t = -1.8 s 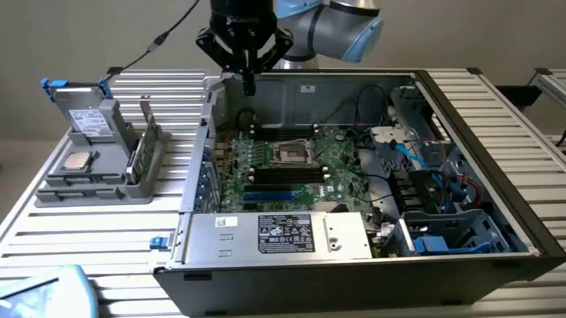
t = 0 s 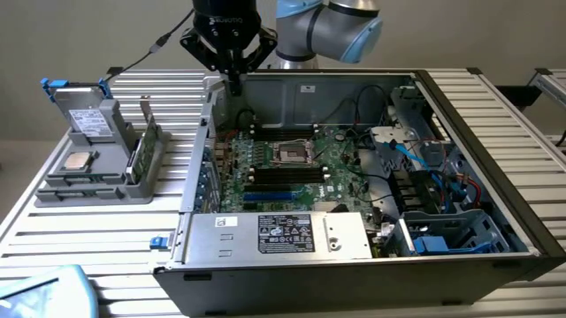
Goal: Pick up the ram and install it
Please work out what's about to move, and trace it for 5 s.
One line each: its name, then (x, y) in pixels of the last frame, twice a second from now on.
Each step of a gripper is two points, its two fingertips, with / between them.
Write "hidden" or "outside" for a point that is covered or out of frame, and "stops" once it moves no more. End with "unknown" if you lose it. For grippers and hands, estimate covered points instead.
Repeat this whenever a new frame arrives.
gripper: (240, 91)/(240, 91) (225, 92)/(225, 92) (210, 92)/(210, 92) (196, 92)/(195, 92) (181, 93)/(180, 93) (166, 95)/(165, 95) (150, 97)/(150, 97) (135, 100)/(135, 100) (123, 104)/(123, 104) (113, 107)/(113, 107) (106, 111)/(106, 111)

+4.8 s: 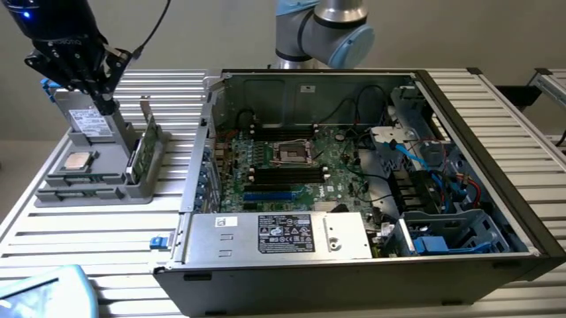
gripper: (109, 110)/(109, 110) (101, 113)/(101, 113) (94, 117)/(94, 117) (87, 122)/(86, 122) (80, 126)/(80, 126) (74, 130)/(74, 130) (68, 134)/(68, 134) (61, 138)/(61, 138) (55, 142)/(55, 141) (52, 145)/(52, 145) (52, 149)/(52, 149)

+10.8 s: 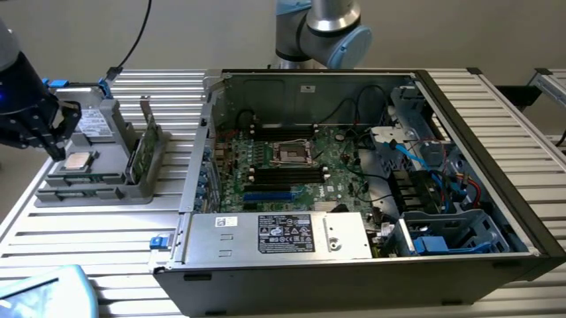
gripper: (58, 155)/(58, 155) (58, 156)/(58, 156) (57, 157)/(57, 157) (56, 159)/(56, 159) (56, 161)/(56, 161) (56, 163)/(56, 163) (56, 165)/(56, 165) (56, 167)/(56, 167) (56, 169)/(56, 169) stops

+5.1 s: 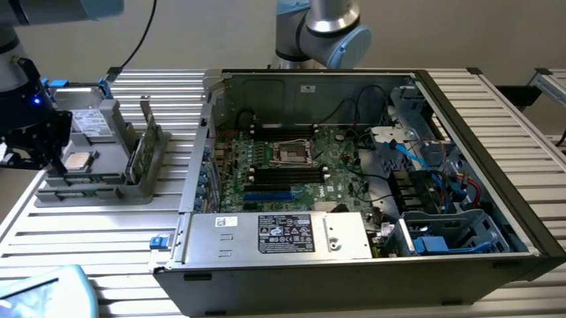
gripper: (57, 173)/(57, 173) (57, 174)/(57, 175) (58, 175)/(58, 175) (61, 175)/(61, 175) (64, 173)/(64, 173) (67, 172)/(67, 172) stops

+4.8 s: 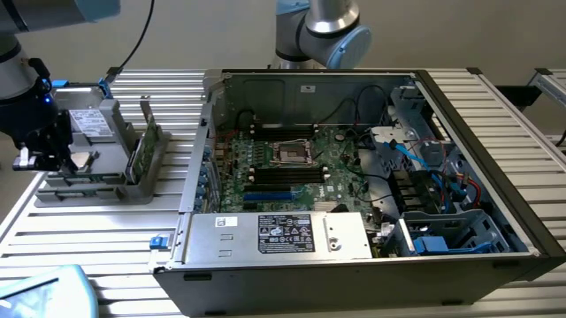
gripper: (68, 172)/(68, 173) (71, 167)/(65, 179) (71, 165)/(64, 180) (72, 166)/(65, 181) (74, 170)/(68, 185) (77, 173)/(70, 188) (79, 176)/(73, 191) (81, 179)/(75, 194) stops

